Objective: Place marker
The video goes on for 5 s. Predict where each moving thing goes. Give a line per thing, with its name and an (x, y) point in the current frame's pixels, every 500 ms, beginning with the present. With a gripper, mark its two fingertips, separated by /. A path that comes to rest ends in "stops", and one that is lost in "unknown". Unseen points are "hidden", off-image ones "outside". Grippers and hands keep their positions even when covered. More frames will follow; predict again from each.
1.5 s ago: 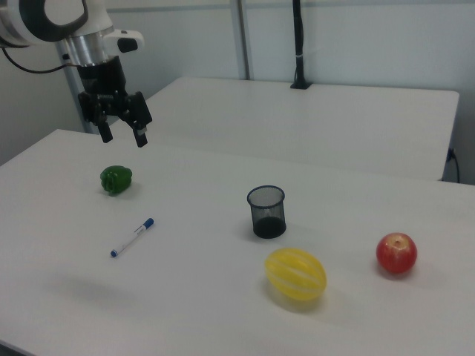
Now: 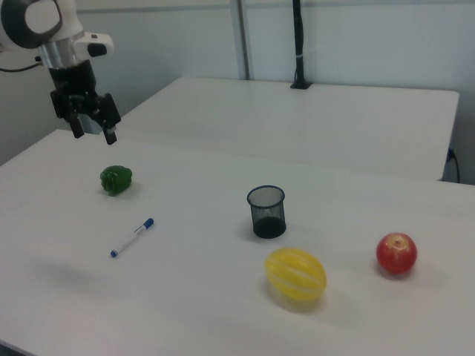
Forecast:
white marker with blue cap: (132, 237) (132, 237) (132, 237) (132, 237) (132, 237) (132, 237) (132, 238) (133, 238) (136, 222) (140, 200) (144, 179)
gripper: (111, 142)/(81, 137) (130, 174)/(101, 167) (143, 204)/(116, 196) (149, 224)/(124, 218) (153, 232)/(130, 225) (149, 237)/(131, 232) (143, 234)/(136, 232) (142, 234)/(138, 233) (141, 224)/(137, 223) (132, 183)/(127, 182) (155, 177)/(150, 176)

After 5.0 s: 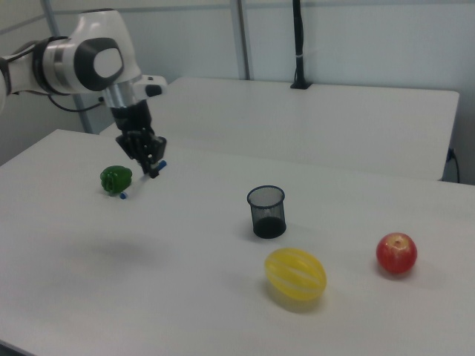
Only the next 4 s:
white marker with blue cap: (143, 179) (187, 169) (231, 159) (259, 158) (270, 166) (271, 180) (269, 198) (268, 204) (268, 204)
gripper: (154, 176)/(149, 176) (210, 183)/(205, 181) (247, 155)/(242, 154) (272, 141)/(266, 140) (278, 158)/(273, 157) (277, 171)/(271, 169) (283, 173)/(262, 169) (281, 169)/(252, 163) (231, 142)/(202, 139)

